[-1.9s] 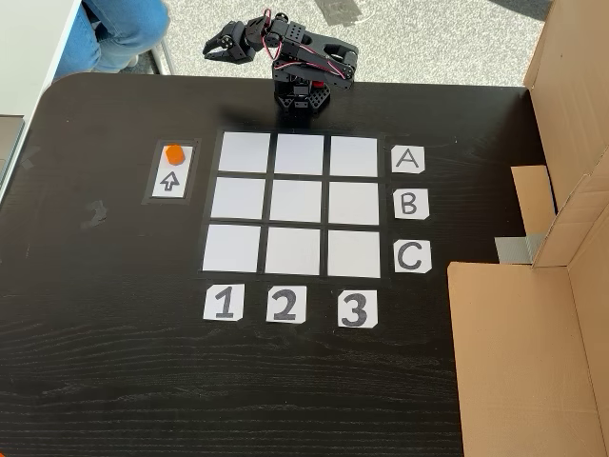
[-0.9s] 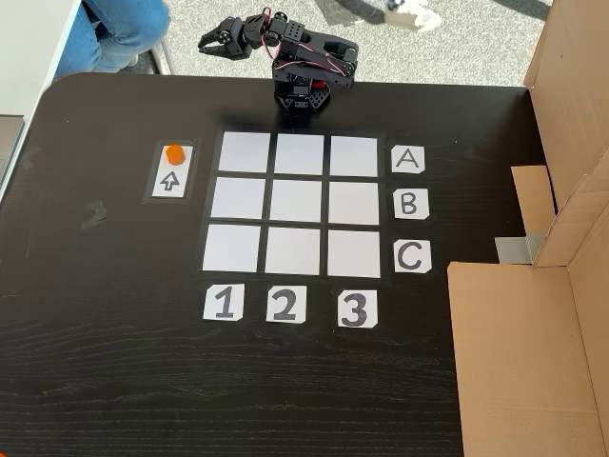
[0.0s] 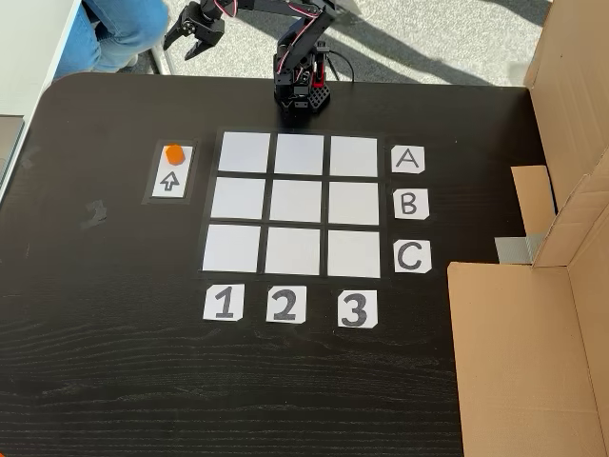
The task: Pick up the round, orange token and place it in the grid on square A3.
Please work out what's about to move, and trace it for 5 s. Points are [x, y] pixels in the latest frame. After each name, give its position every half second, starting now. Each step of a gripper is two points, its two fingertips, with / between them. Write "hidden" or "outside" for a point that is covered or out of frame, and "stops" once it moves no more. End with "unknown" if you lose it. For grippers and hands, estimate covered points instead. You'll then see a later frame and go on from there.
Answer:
round orange token: [174, 154] [174, 154] [174, 154] [174, 154] [174, 154] [174, 155] [173, 156] [171, 157] [174, 145] [209, 136] [269, 136]
gripper: [183, 59]/[167, 51] [171, 75]/[151, 73] [171, 96]/[154, 102] [182, 113]/[170, 125] [175, 127]/[162, 143] [176, 141]/[165, 159] [179, 149]/[168, 168] [177, 156]/[172, 165] [176, 146]/[173, 155] [208, 131]/[210, 140] [274, 143]/[284, 149]

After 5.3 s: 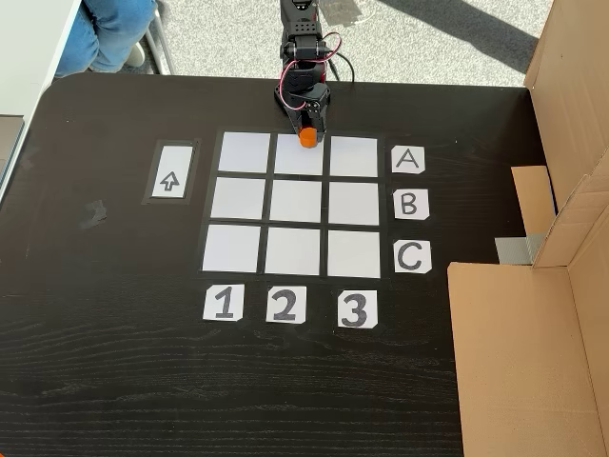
round orange token: [308, 137] [327, 134] [337, 146] stops
gripper: [302, 138]/[314, 142] [321, 136]/[333, 137] [329, 148]/[341, 148] [333, 148]/[345, 148] [329, 147]/[357, 149] [325, 149]/[367, 154] [303, 155]/[335, 164] [226, 124]/[226, 123] [180, 49]/[180, 49] [201, 51]/[201, 50] [201, 50]/[201, 50]

